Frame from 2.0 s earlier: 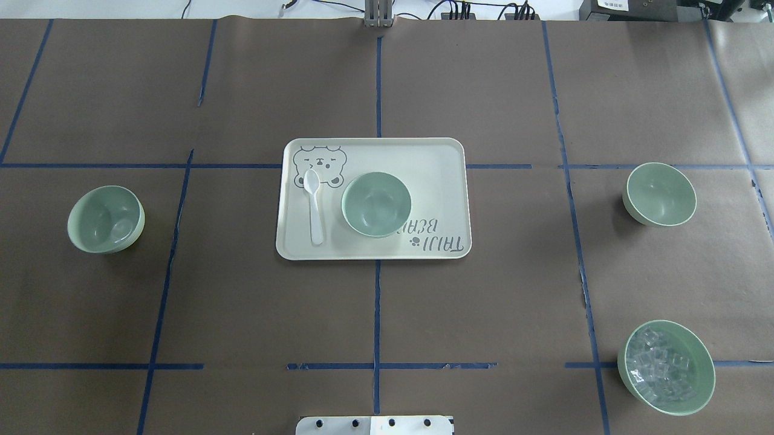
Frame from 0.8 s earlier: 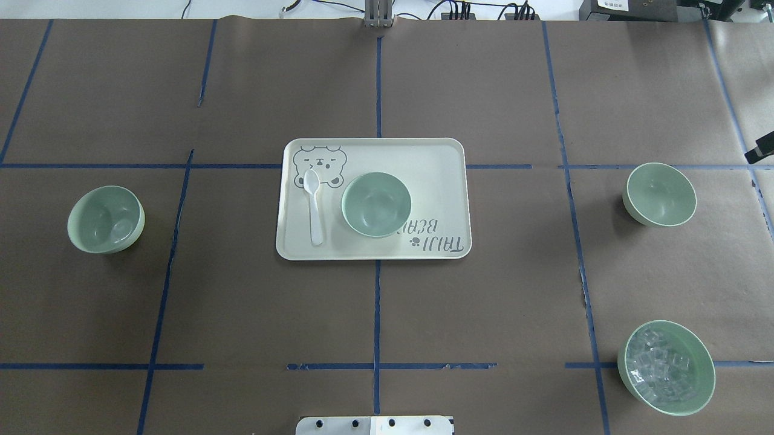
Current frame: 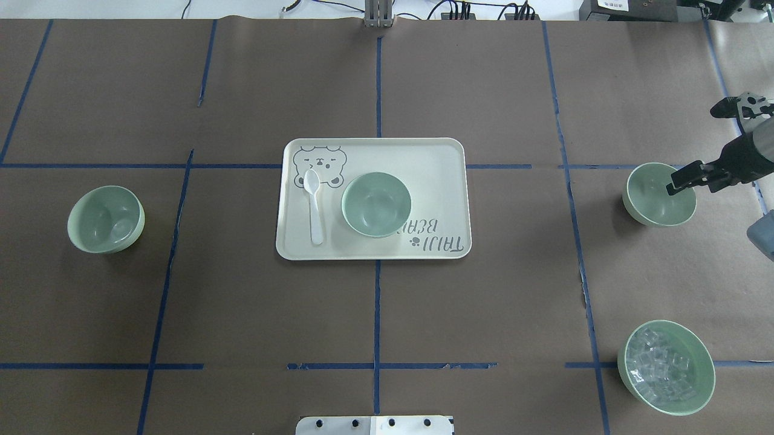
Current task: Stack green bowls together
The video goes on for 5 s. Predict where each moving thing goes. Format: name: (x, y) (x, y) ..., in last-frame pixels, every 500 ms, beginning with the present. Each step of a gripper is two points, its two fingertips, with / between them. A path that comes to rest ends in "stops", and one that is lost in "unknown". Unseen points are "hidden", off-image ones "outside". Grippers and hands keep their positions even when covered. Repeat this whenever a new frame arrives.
green bowl: (660, 195) (660, 195) (646, 192) (584, 187) (429, 200) (375, 205) stops
robot's left gripper: outside outside outside outside outside outside outside outside outside outside/(7, 170) (63, 206)/(103, 204)
robot's right gripper: (670, 190)/(709, 188) (665, 202)/(701, 199) (672, 200)/(679, 200) (611, 190)/(614, 190) (448, 211)/(450, 211) (406, 220)/(408, 221) (397, 212)/(399, 213) (399, 211)/(401, 212) (391, 205)/(415, 214) (426, 164)/(468, 185) (519, 154)/(559, 174)

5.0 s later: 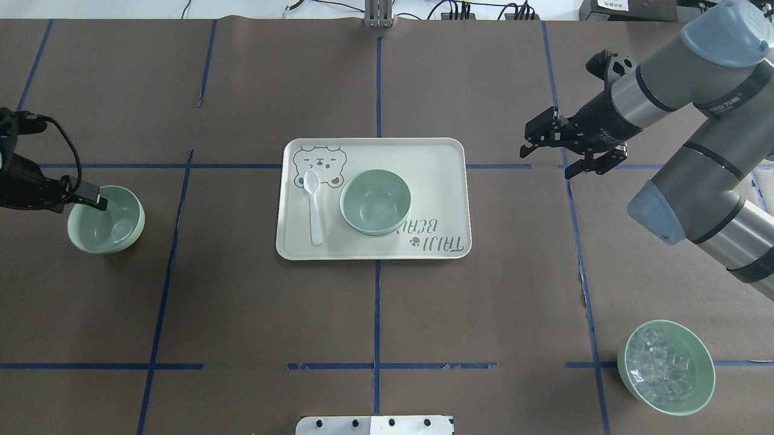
green bowl: (106, 220) (106, 220) (109, 219) (181, 200) (253, 180) (331, 167) (371, 189) (378, 194) stops
robot's left gripper: (65, 208)/(105, 206) (61, 215)/(102, 214) (67, 224)/(104, 223) (93, 225)/(101, 225) (190, 187)/(192, 186) (301, 185)/(303, 184) (341, 205)/(343, 204) (346, 209)/(348, 208) (344, 203)/(346, 202) (338, 200)/(351, 196) (294, 200)/(338, 190)
robot's right gripper: (521, 154)/(562, 174) (529, 156)/(570, 175) (529, 156)/(570, 175) (529, 156)/(570, 175) (544, 148)/(584, 167) (574, 150)/(615, 165) (578, 152)/(618, 167) (578, 152)/(619, 167) (578, 152)/(619, 167) (578, 152)/(618, 168) (587, 145)/(628, 161)

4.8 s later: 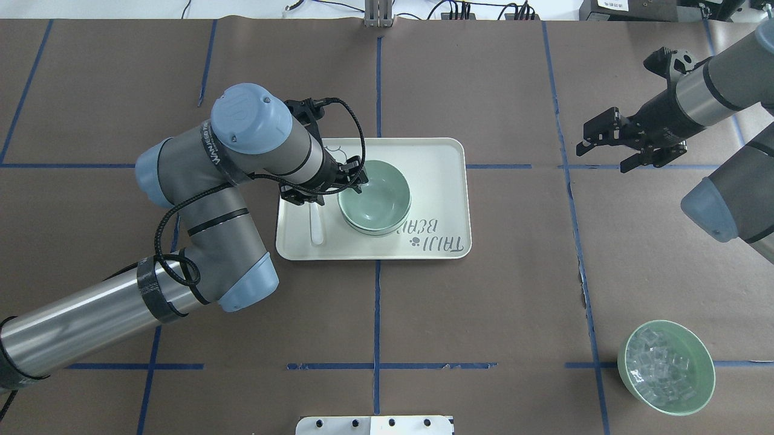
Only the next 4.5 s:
robot's left gripper: (323, 200)/(356, 189) (242, 191)/(287, 185) (77, 149)/(123, 159) outside outside outside outside outside outside outside
robot's right gripper: (579, 152)/(619, 167) (622, 134)/(663, 148) (733, 120)/outside outside outside outside outside outside outside outside

